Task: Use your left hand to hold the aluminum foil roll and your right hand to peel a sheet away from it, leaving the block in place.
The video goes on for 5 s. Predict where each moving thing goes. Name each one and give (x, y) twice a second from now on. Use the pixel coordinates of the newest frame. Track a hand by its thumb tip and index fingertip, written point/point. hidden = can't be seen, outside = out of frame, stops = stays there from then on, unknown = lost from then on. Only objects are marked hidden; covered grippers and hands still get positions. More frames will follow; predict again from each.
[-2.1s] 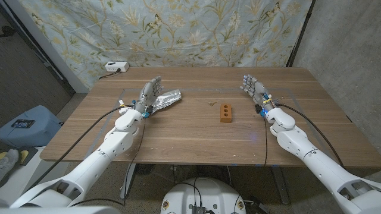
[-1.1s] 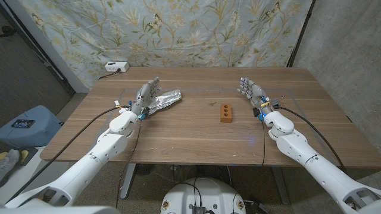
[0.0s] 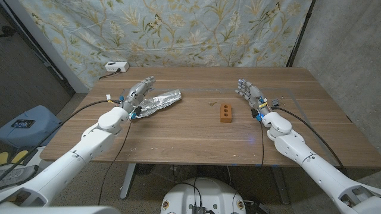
left robot hand: (152, 81)/(154, 77) (153, 82)/(154, 77) (154, 83)/(153, 77) (156, 84)/(151, 78) (158, 87)/(152, 81) (158, 89)/(152, 83) (157, 91)/(151, 85) (159, 93)/(152, 86) (160, 96)/(152, 87) (161, 98)/(153, 88) (160, 100)/(153, 90)

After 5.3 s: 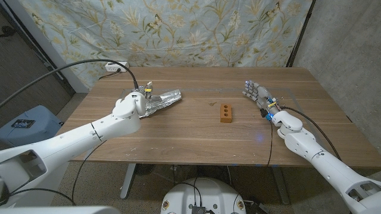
left robot hand: (160, 101)/(154, 91) (162, 103)/(156, 92) (163, 105)/(158, 93) (165, 107)/(159, 94) (163, 108)/(159, 95) (162, 109)/(159, 95) (161, 109)/(159, 95) (161, 109)/(159, 96) (161, 108)/(160, 95) (161, 105)/(159, 92) (161, 104)/(158, 91)

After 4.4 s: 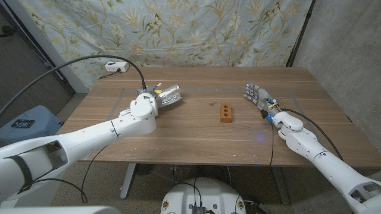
aluminum foil roll: (151, 103) (153, 103) (155, 102) (157, 101) (159, 100) (162, 98) (165, 97) (168, 97) (170, 96) (171, 95) (173, 93)
left robot hand: (161, 106)/(160, 93) (161, 104)/(158, 92) (163, 102)/(159, 91) (165, 100)/(160, 90) (166, 98)/(161, 89) (170, 95)/(163, 87) (173, 93)/(167, 86) (175, 92)/(170, 86) (177, 90)/(173, 87) (176, 87)/(176, 87) (174, 84)/(178, 87)

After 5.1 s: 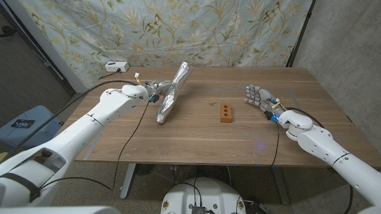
aluminum foil roll: (173, 93) (175, 92) (177, 92) (179, 92) (182, 92) (185, 92) (188, 92) (189, 93) (191, 94) stops
left robot hand: (173, 83)/(178, 87) (174, 83)/(180, 88) (175, 82)/(182, 88) (176, 81)/(185, 89) (178, 82)/(190, 91) (179, 83)/(195, 92) (181, 85)/(198, 93) (182, 86)/(200, 94) (183, 87)/(202, 94) stops
right robot hand: (247, 88)/(251, 85) (246, 89)/(250, 86) (246, 89)/(249, 87) (245, 90)/(248, 87) (243, 90)/(246, 88) (241, 90)/(244, 88) (239, 88)/(241, 85) (236, 85)/(238, 83) (232, 83)/(234, 81) (228, 83)/(230, 79) (224, 83)/(225, 80)

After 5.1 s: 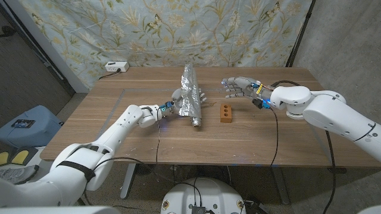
aluminum foil roll: (191, 96) (192, 95) (192, 95) (193, 95) (195, 95) stops
left robot hand: (184, 89)/(204, 94) (185, 89)/(202, 90) (185, 89)/(203, 89) (187, 88)/(204, 90) (189, 85)/(206, 91) (191, 84)/(207, 92) (192, 83)/(208, 92) (193, 83)/(208, 92) (192, 84)/(208, 92) stops
right robot hand: (223, 83)/(224, 80) (217, 83)/(218, 81) (213, 82)/(214, 81) (210, 82)/(211, 81) (207, 82)/(209, 82) (205, 81)/(208, 83) (205, 81)/(208, 83) (203, 83)/(207, 86) (198, 87)/(205, 90) (196, 88)/(205, 92) (196, 90)/(204, 95)

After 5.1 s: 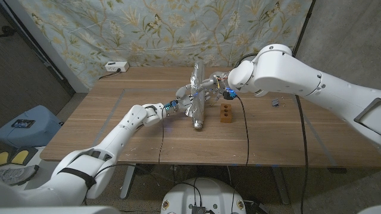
left robot hand: (192, 86)/(206, 93) (191, 85)/(204, 93) (190, 84)/(201, 94) (189, 84)/(198, 93) (188, 83)/(196, 93) (187, 83)/(194, 92) stops

